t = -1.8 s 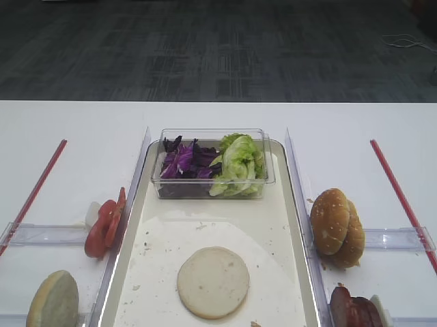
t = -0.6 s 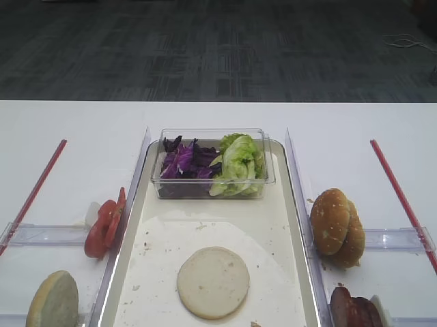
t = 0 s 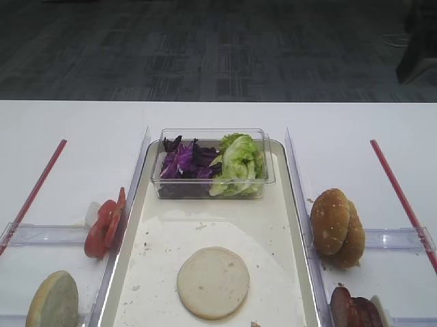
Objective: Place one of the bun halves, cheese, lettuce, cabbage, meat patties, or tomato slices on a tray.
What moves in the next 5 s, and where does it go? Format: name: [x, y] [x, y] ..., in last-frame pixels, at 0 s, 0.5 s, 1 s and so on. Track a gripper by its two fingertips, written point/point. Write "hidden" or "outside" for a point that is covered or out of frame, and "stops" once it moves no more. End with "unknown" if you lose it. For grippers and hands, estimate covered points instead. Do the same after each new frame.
robot's right gripper: [408, 75]/outside [381, 81]/[422, 84] [379, 88]/[414, 90] [370, 83]/[400, 87] [289, 99]/[317, 102] [233, 139]/[260, 141] [222, 149]/[248, 152] [220, 162]/[245, 166] [226, 170]/[240, 172] [233, 174]/[236, 174] [232, 167]/[234, 167]

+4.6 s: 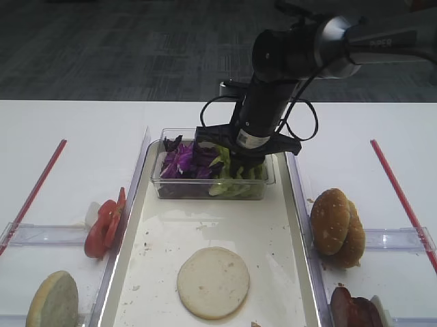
green lettuce leaf: [237, 161] [237, 155] [241, 140] [232, 164] [223, 188] [217, 232] [212, 276] [209, 278] [210, 280] [212, 281] [214, 281]
robot's right gripper: [233, 174]/[236, 174] [232, 165]/[234, 165] [238, 149]/[241, 149] [243, 140]/[245, 140] [218, 159]/[221, 158] [211, 249]/[214, 248] [203, 284]/[206, 283] [201, 297]/[204, 296] [204, 299]/[207, 297] [203, 301]/[217, 295] [197, 308]/[232, 290]

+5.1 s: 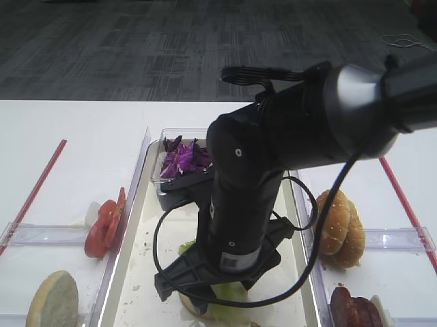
robot's right gripper: [200, 309]/[236, 290] [197, 281]/[233, 262] [182, 253]/[221, 235] [168, 226]/[209, 210] [171, 220]/[211, 204] [224, 175]/[261, 169] [298, 129]/[334, 128] [380, 93]/[419, 95] [387, 88]/[426, 90] [389, 85]/[428, 87] [418, 56]/outside

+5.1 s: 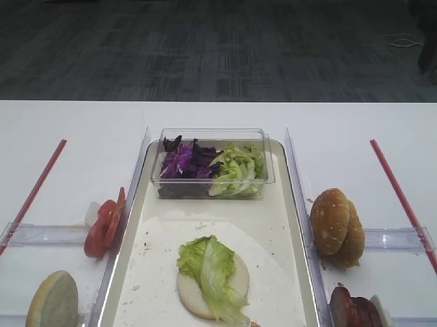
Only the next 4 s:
robot's right gripper: [431, 66]/outside outside outside outside outside stops

